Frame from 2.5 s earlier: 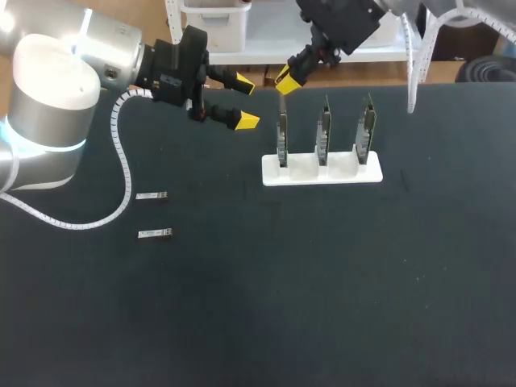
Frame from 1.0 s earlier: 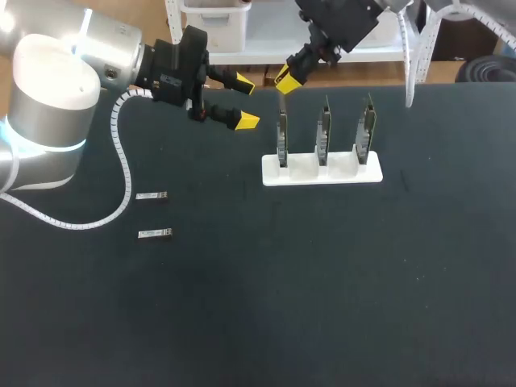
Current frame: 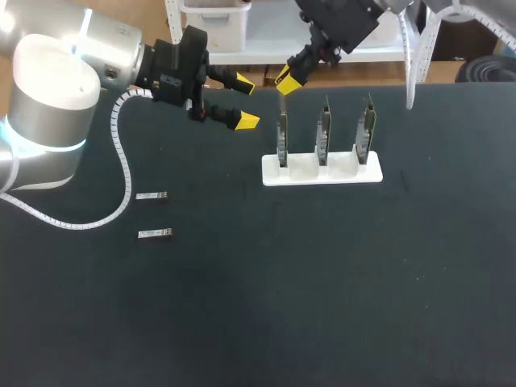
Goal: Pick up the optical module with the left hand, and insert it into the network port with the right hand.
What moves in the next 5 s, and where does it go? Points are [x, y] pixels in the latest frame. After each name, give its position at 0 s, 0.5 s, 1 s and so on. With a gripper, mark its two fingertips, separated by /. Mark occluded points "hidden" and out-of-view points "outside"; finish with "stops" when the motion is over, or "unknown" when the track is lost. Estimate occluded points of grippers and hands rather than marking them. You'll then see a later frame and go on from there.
silver optical module: [282, 103] [282, 105] [283, 105] [283, 107] [283, 109] [283, 110] [282, 113] stops
robot's right gripper: [281, 89]/[280, 85] [281, 91]/[280, 88] [282, 92]/[281, 89] [282, 94]/[281, 90] [283, 96]/[282, 92] [282, 97]/[282, 93] [283, 100]/[282, 96] [280, 102]/[279, 93] [294, 97]/[292, 74] [303, 104]/[301, 79] [302, 96]/[301, 85]

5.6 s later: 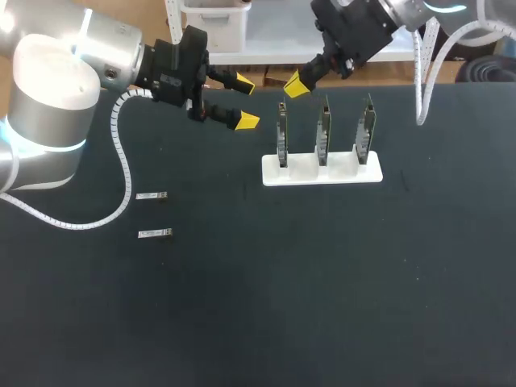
robot's right gripper: [289, 92]/[289, 91] [281, 94]/[281, 93] [279, 97]/[279, 96] [279, 99]/[279, 99] [280, 99]/[279, 99] [279, 101]/[279, 101] [277, 98]/[277, 98] [295, 83]/[295, 82] [323, 89]/[323, 89] [338, 95]/[338, 95] [343, 97]/[343, 97]

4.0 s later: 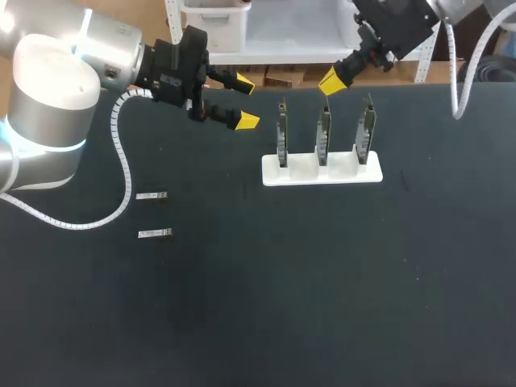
robot's left gripper: [252, 90]/[256, 121] [252, 90]/[256, 121] [252, 90]/[256, 121] [252, 90]/[256, 121] [252, 90]/[256, 121] [252, 90]/[256, 121] [252, 90]/[256, 121] [251, 89]/[255, 120] [205, 90]/[213, 126] [158, 129]/[168, 165] [161, 123]/[170, 159]
robot's right gripper: [323, 89]/[323, 89] [338, 95]/[338, 95] [343, 97]/[343, 97] [344, 99]/[344, 99] [346, 100]/[346, 99] [346, 100]/[346, 97] [348, 109]/[345, 91] stops

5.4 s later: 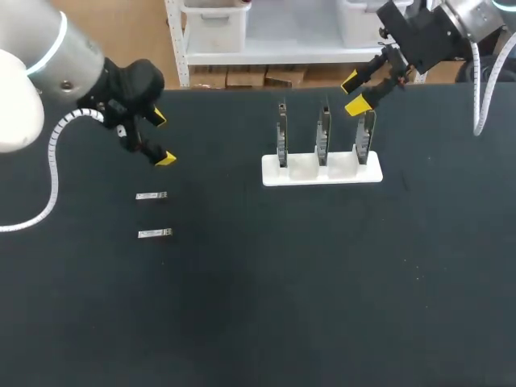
robot's left gripper: [161, 124]/[170, 159] [137, 146]/[140, 183] [137, 166]/[134, 203] [134, 174]/[131, 213] [136, 174]/[135, 214] [140, 172]/[138, 211] [141, 178]/[141, 216] [142, 179]/[142, 217] stops

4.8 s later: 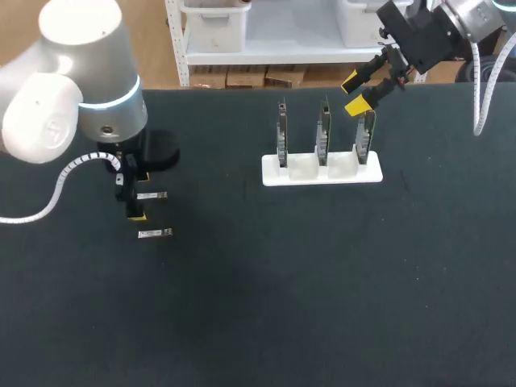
silver optical module: [152, 196] [152, 196] [152, 196] [152, 196] [152, 196] [152, 196] [153, 171] [146, 161] [164, 131] [160, 113] [143, 117]
robot's left gripper: [143, 180]/[140, 217] [145, 181]/[142, 216] [145, 182]/[142, 217] [144, 182]/[142, 217] [144, 185]/[142, 214] [143, 197]/[143, 202] [147, 177]/[147, 182] [137, 165]/[137, 170] [163, 140]/[163, 145] [148, 120]/[149, 125] [127, 129]/[129, 134]

